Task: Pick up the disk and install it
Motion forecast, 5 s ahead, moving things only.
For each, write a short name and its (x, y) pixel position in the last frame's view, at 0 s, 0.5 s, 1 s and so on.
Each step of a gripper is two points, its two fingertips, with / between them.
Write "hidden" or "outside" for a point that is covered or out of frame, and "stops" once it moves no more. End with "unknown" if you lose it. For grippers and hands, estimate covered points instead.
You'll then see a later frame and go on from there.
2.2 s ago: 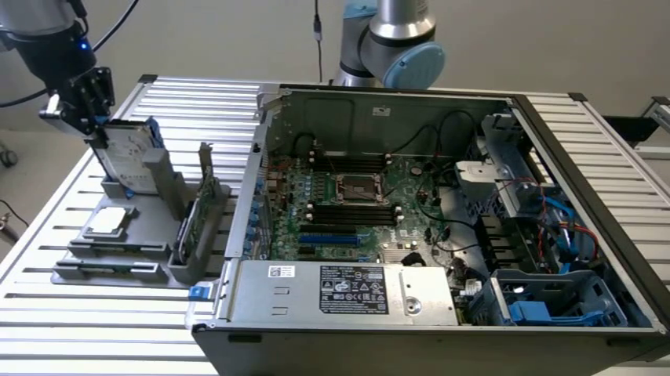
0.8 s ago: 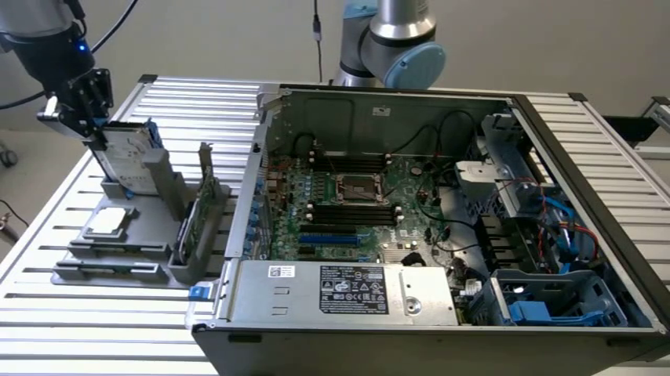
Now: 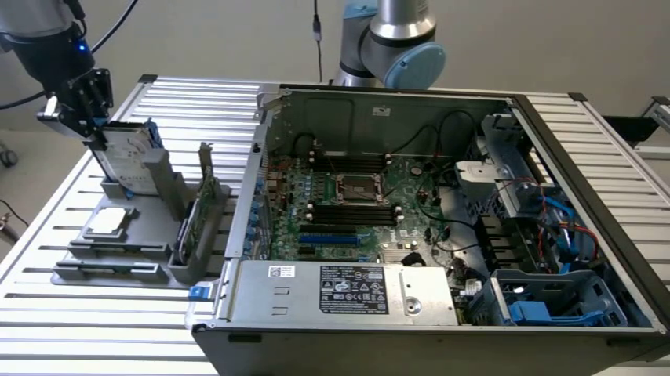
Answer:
hard disk in blue caddy: (134, 161) (134, 161) (134, 161) (133, 160) (133, 159) (132, 158) (132, 157) (130, 155) (129, 153) (127, 149) (125, 143)
gripper: (110, 142)/(103, 152) (110, 142)/(103, 152) (110, 143)/(103, 152) (110, 142)/(103, 152) (109, 142)/(103, 151) (109, 141)/(103, 150) (109, 139)/(102, 149) (108, 137)/(101, 147) (107, 134)/(100, 144) (104, 130)/(98, 140) (102, 125)/(95, 135)

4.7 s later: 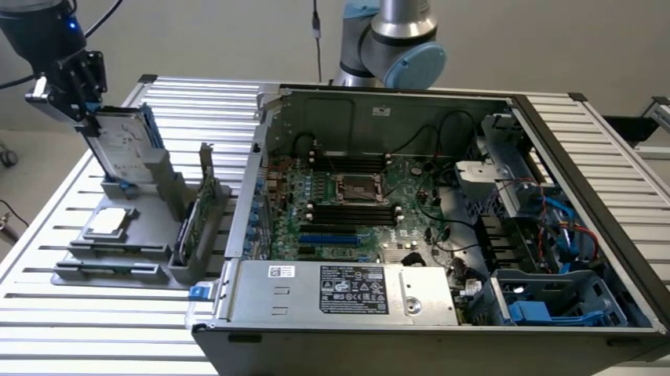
hard disk in blue caddy: (127, 147) (124, 140) (121, 134) (121, 125) (121, 116) (124, 106) (134, 94) (147, 81) (162, 70) (177, 63) (189, 60)
gripper: (104, 129)/(97, 138) (100, 123)/(93, 132) (96, 114)/(89, 124) (94, 104)/(86, 113) (95, 97)/(87, 106) (97, 85)/(89, 94) (107, 72)/(99, 81) (119, 59)/(111, 68) (130, 46)/(122, 55) (143, 39)/(136, 48) (158, 35)/(151, 43)

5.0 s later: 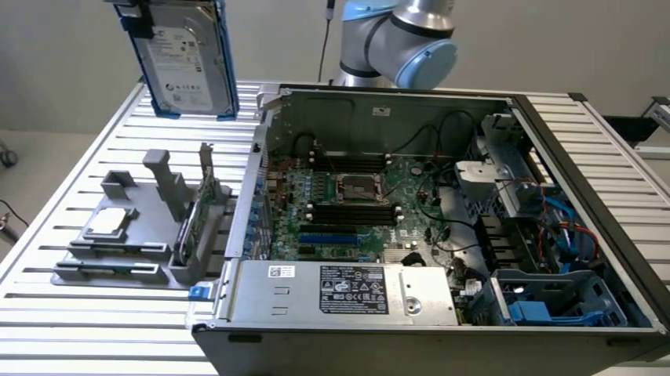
hard disk in blue caddy: (189, 60) (206, 61) (222, 64) (237, 67) (252, 72) (269, 77) (286, 83) (304, 88) (323, 94) (344, 101) (364, 107)
gripper: (158, 35)/(151, 43) (174, 36)/(167, 45) (189, 39)/(183, 48) (204, 43)/(199, 53) (220, 48)/(215, 57) (237, 53)/(233, 63) (254, 58)/(251, 68) (272, 63)/(270, 74) (291, 69)/(289, 80) (311, 74)/(310, 86) (332, 81)/(332, 93)

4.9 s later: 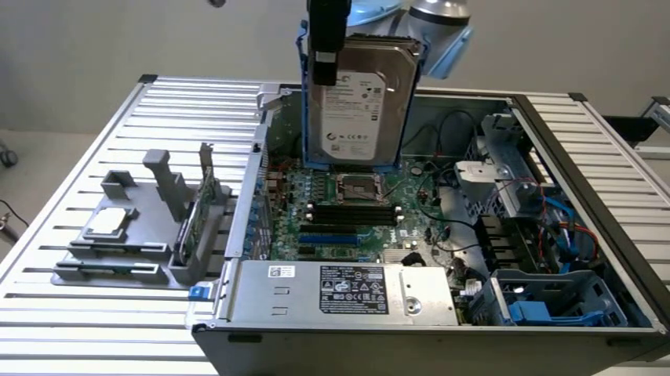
hard disk in blue caddy: (360, 106) (381, 112) (405, 119) (428, 126) (450, 133) (474, 141) (495, 149) (517, 158) (539, 170) (559, 183) (575, 197)
gripper: (328, 79)/(328, 92) (349, 86)/(349, 98) (370, 92)/(372, 106) (392, 99)/(395, 113) (415, 106)/(419, 121) (438, 114)/(444, 130) (461, 123)/(468, 139) (481, 133)/(489, 150) (499, 144)/(509, 162) (518, 156)/(529, 175) (537, 168)/(549, 190)

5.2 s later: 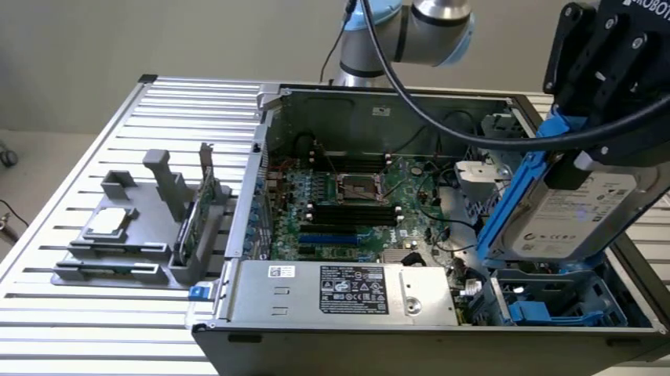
hard disk in blue caddy: (581, 203) (598, 215) (609, 223) (613, 226) stops
gripper: (545, 174)/(558, 196) (567, 188)/(582, 212) (587, 191)/(604, 215) (587, 196)/(603, 220) (585, 198)/(601, 222) stops

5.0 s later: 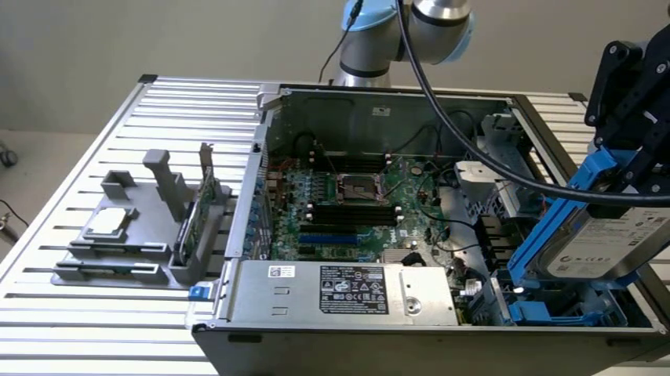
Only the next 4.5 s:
hard disk in blue caddy: (610, 229) (609, 229) (606, 231) (602, 232) (601, 235) (601, 239) (598, 241) stops
gripper: (583, 200)/(598, 223) (583, 201)/(597, 223) (577, 204)/(592, 226) (575, 205)/(589, 227) (575, 207)/(589, 230) (576, 213)/(590, 236) (574, 215)/(588, 238) (572, 214)/(585, 238) (572, 217)/(586, 240) (573, 219)/(586, 243)

